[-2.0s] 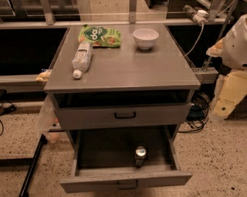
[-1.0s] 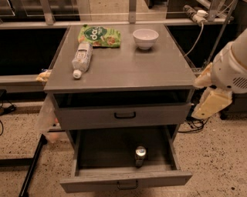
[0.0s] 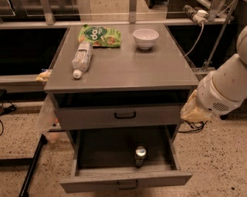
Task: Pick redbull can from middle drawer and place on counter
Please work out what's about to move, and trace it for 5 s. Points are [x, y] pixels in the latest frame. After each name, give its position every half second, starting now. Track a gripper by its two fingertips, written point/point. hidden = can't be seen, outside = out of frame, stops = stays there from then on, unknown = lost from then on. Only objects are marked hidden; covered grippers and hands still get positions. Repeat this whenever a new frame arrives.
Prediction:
robot gripper: [182, 117]/[181, 113] [181, 127]/[180, 123] [175, 142]/[174, 138] [172, 147]/[171, 144] [170, 150]/[169, 146] [164, 153]/[163, 150] [158, 156]/[158, 153] [150, 165]/[153, 145] [146, 169]/[149, 141] [142, 165]/[146, 139] [139, 164]/[143, 139]

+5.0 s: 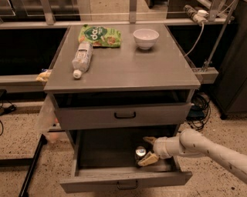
redbull can: [140, 157] [140, 157] [140, 157] [142, 151] [144, 142] [145, 118] [143, 90] [144, 86] [142, 76] [139, 61] [136, 56]
robot gripper: [139, 164]/[143, 139] [137, 160]/[139, 145] [136, 159]/[137, 147] [137, 154]/[139, 142] [139, 144]/[140, 131] [138, 121]/[139, 107] [134, 93]/[136, 78] [134, 90]/[136, 74] [133, 79]/[135, 64] [129, 63]/[132, 48] [127, 56]/[130, 43]

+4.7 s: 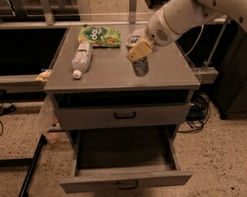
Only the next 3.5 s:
redbull can: [137, 56] [136, 56] [137, 59] [140, 62] [141, 64] stops
robot gripper: [128, 57]/[130, 43] [127, 55]/[130, 43] [129, 56]/[132, 45] [131, 59]/[135, 48] [133, 61]/[136, 50] [133, 62]/[137, 51] [133, 63]/[137, 51] [131, 67]/[136, 49]

